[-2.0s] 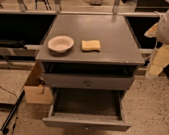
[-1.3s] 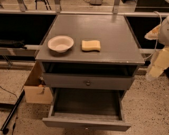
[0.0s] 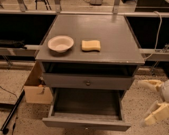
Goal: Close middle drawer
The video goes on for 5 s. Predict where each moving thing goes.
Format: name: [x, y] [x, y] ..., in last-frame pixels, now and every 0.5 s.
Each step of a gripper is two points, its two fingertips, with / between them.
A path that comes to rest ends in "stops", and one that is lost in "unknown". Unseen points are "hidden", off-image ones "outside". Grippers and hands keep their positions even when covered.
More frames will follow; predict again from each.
robot gripper: [139, 83]/[141, 124] [131, 90]/[136, 134] [132, 89]/[136, 133] [127, 95]/[120, 131] [124, 102]/[110, 131] [125, 106]/[108, 133] [128, 107]/[111, 134] [125, 107]/[109, 132] [116, 109]/[102, 127] [110, 122]/[106, 128] [111, 124]/[106, 129]

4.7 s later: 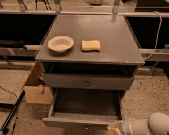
gray wooden drawer: [87, 110] [87, 110] [87, 110] [87, 110] [87, 109] [87, 109] [87, 108] [87, 107] [87, 104] [87, 100] [87, 96]
robot gripper: [111, 124]/[107, 128] [111, 125]/[105, 129] [109, 124]/[102, 130] [108, 123]/[100, 128] [107, 122]/[99, 127] [108, 121]/[100, 127] [109, 121]/[100, 127] [108, 119]/[99, 127] [108, 114]/[95, 126] [106, 109]/[93, 122] [105, 102]/[94, 112]

